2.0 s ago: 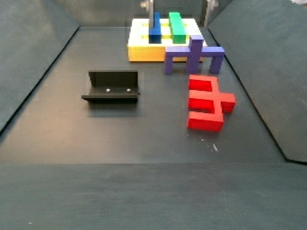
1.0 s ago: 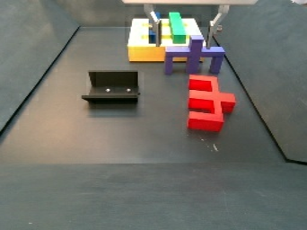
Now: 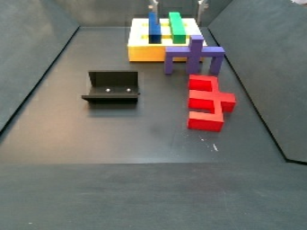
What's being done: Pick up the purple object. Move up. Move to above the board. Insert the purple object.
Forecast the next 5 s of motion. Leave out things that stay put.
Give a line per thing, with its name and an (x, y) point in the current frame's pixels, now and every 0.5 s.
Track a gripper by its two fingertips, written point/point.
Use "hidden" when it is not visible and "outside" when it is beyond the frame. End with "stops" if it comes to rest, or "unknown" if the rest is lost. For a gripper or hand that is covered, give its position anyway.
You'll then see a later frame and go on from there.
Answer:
purple three-legged block: (195, 55) (195, 55) (195, 55) (195, 55) (195, 55) (195, 55) (196, 54) (198, 53) (197, 53) (198, 53) (202, 32)
gripper: (157, 22)/(195, 22) (169, 17)/(205, 17) (172, 19)/(206, 17) (183, 32)/(215, 31) (180, 37)/(211, 36) (181, 43)/(212, 41) (188, 43)/(207, 43) (190, 43)/(203, 42) (189, 42)/(203, 42) (190, 42)/(204, 41) (193, 24)/(208, 23)

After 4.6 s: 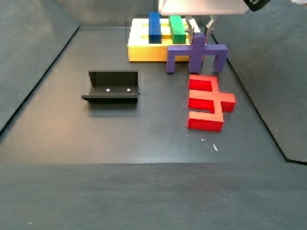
purple three-legged block: (198, 53) (203, 26) (209, 0) hidden hidden hidden hidden hidden hidden hidden (163, 2)
gripper: (190, 42)/(204, 41) (193, 16)/(208, 16) outside outside outside outside outside outside outside outside outside

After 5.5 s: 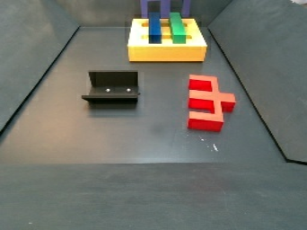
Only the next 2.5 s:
purple three-legged block: (166, 3) (166, 7) (166, 10) (166, 10) (165, 10) (165, 14)
gripper: outside outside outside outside outside (157, 2)/(168, 1)

